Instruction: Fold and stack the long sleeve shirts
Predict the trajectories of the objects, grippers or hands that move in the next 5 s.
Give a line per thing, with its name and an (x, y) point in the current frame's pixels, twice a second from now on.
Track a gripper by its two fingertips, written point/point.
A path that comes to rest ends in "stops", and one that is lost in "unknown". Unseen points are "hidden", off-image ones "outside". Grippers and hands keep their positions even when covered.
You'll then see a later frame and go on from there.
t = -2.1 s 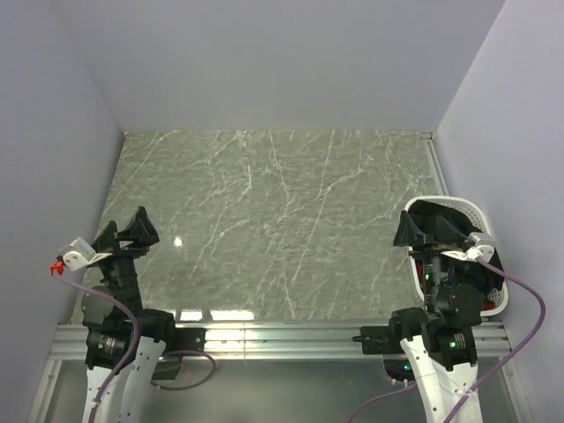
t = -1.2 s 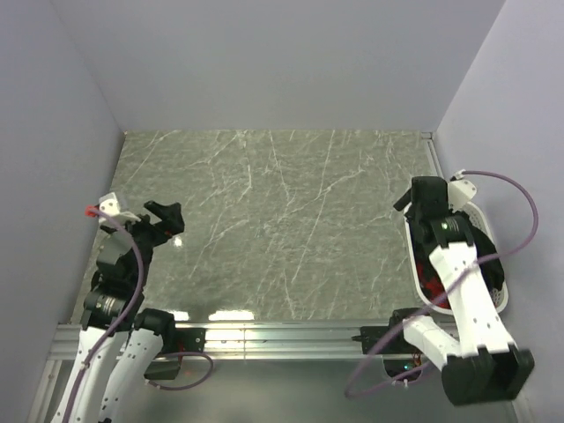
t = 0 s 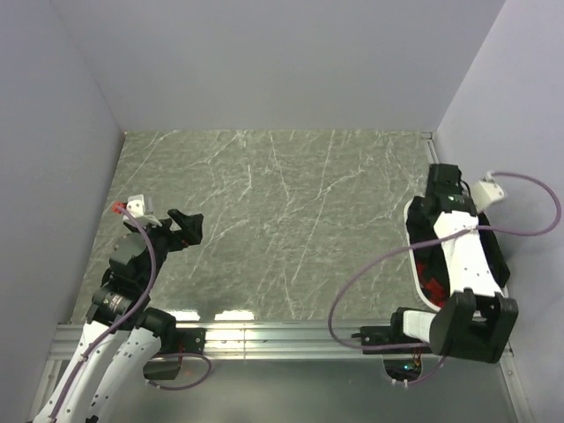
black long sleeve shirt: (457, 240) (421, 145) (334, 168) (256, 213) (254, 214) (254, 214) (254, 214) (255, 213) (255, 207) (264, 157) (257, 139)
robot's left gripper: (172, 219)/(201, 214) (172, 219)/(201, 214) (168, 221)/(197, 214) (166, 223)/(194, 212) (190, 238)/(211, 221) (199, 252)/(216, 235) (212, 241)/(214, 239) (206, 227)/(206, 227) (199, 216)/(199, 216) (191, 86)/(191, 86) (153, 82)/(153, 82)
robot's right gripper: (458, 222)/(458, 222) (394, 93)/(394, 93) (287, 73)/(287, 73) (284, 226)/(305, 214) (297, 230)/(318, 223) (300, 240)/(321, 234) (307, 236)/(328, 232) (308, 240)/(324, 243) (306, 236)/(306, 236) (338, 110)/(338, 110) (365, 116)/(365, 116)

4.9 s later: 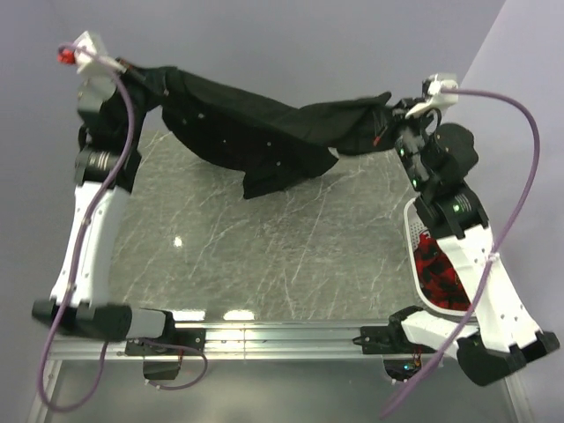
black long sleeve shirt: (260, 128) (235, 217) (230, 231) (228, 234) (228, 233) (239, 230) (252, 236) (248, 226) (246, 226) (245, 239) (238, 241)
robot's left gripper: (160, 68)/(160, 68) (153, 218)/(153, 218) (144, 230)/(144, 230) (146, 235)/(146, 235) (146, 235)/(146, 235) (147, 227)/(147, 227) (148, 240)/(148, 240) (144, 213)/(144, 213) (130, 219)/(130, 219) (123, 249)/(134, 232) (137, 217)/(161, 196)
robot's right gripper: (374, 104)/(374, 104) (302, 265)/(309, 261) (316, 203)/(333, 207) (302, 176)/(316, 184) (316, 171)/(316, 171) (369, 154)/(369, 154) (373, 243)/(373, 243) (355, 153)/(355, 153) (354, 162)/(354, 162) (362, 228)/(379, 239) (317, 212)/(335, 213)

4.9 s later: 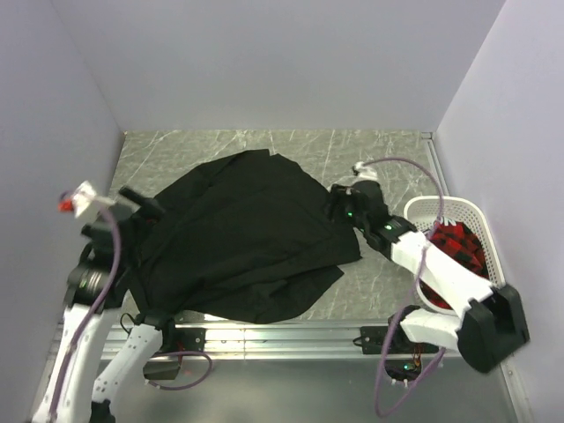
robot's left gripper: (130, 223)/(153, 200) (167, 179)/(191, 166) (191, 152)/(213, 150) (206, 164)/(224, 167) (212, 165)/(212, 165) (173, 129)/(179, 129) (193, 138)/(211, 134) (152, 154)/(168, 144) (156, 166)/(172, 156) (155, 162)/(168, 150) (159, 159)/(165, 153)
robot's right gripper: (322, 209)/(341, 211) (304, 233)/(322, 232) (299, 237)/(316, 235) (300, 246)/(317, 244) (299, 251)/(317, 248) stops

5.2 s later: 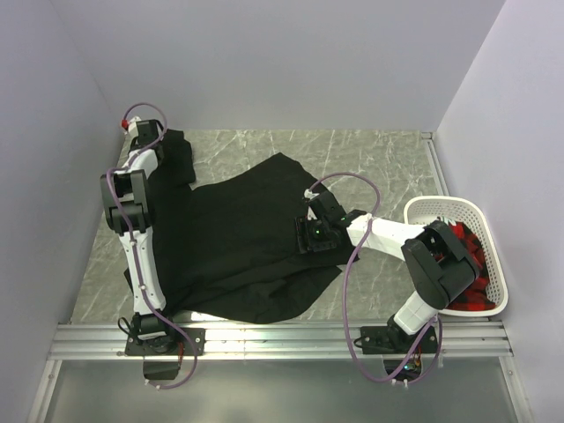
black long sleeve shirt: (234, 240) (234, 238) (232, 234) (233, 238) (234, 239) (234, 239) (240, 235) (243, 223) (244, 212) stops
robot's left gripper: (163, 156)/(163, 156) (157, 133)/(157, 133) (149, 81)/(149, 81) (135, 100)/(153, 96) (149, 170)/(170, 154) (175, 232)/(194, 215) (180, 208)/(200, 194) (196, 173)/(217, 163) (198, 161)/(220, 152) (151, 131)/(179, 114) (153, 202)/(181, 188)
robot's right gripper: (296, 252)/(313, 249) (296, 252)/(313, 249) (296, 252)/(313, 249) (297, 252)/(315, 249) (306, 246)/(325, 243) (312, 241)/(332, 241) (320, 241)/(340, 243) (319, 225)/(337, 230) (307, 223)/(326, 220) (281, 273)/(292, 261) (275, 278)/(285, 267)

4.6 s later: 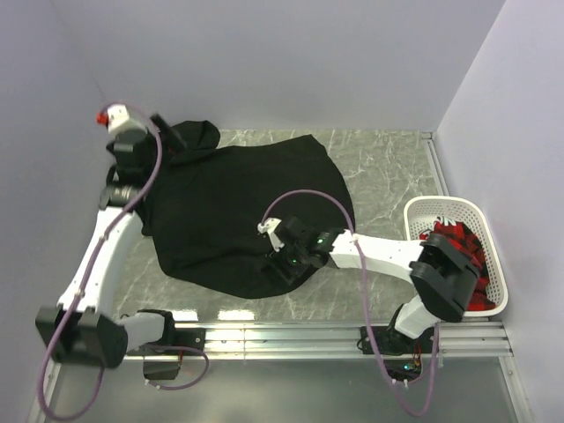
robot's left gripper: (148, 150)/(176, 134) (153, 204)/(182, 191) (157, 208)/(186, 196) (161, 213)/(189, 201) (156, 212)/(184, 199) (153, 211)/(182, 198) (153, 211)/(182, 198) (158, 224)/(185, 208) (163, 239)/(187, 220) (168, 232)/(190, 214) (177, 217)/(201, 205)
robot's right gripper: (281, 278)/(290, 267) (274, 278)/(283, 268) (291, 312)/(297, 302) (271, 275)/(279, 264) (233, 270)/(240, 260) (236, 286)/(241, 277) (243, 299)/(246, 294) (245, 277)/(252, 267) (304, 187)/(320, 189) (313, 192)/(324, 199) (332, 188)/(340, 199)

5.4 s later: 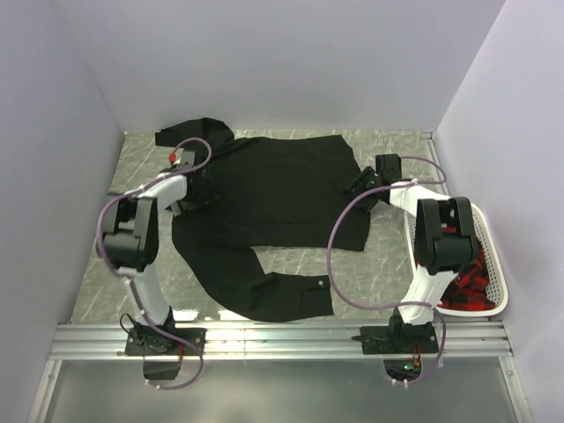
robot's left gripper: (185, 213)/(210, 203) (167, 239)/(190, 220) (173, 254)/(191, 234) (180, 246)/(187, 238) (186, 246)/(186, 246) (185, 242)/(185, 242) (188, 242)/(188, 242) (187, 243)/(187, 243) (181, 241)/(181, 241) (182, 229)/(182, 229) (183, 226)/(183, 226)
robot's right gripper: (344, 193)/(353, 203) (352, 200)/(364, 209) (354, 222)/(366, 230) (352, 223)/(365, 232) (354, 231)/(367, 239) (355, 239)/(371, 248) (358, 243)/(372, 253) (366, 246)/(366, 246) (366, 216)/(366, 216) (359, 209)/(359, 209) (357, 200)/(357, 200)

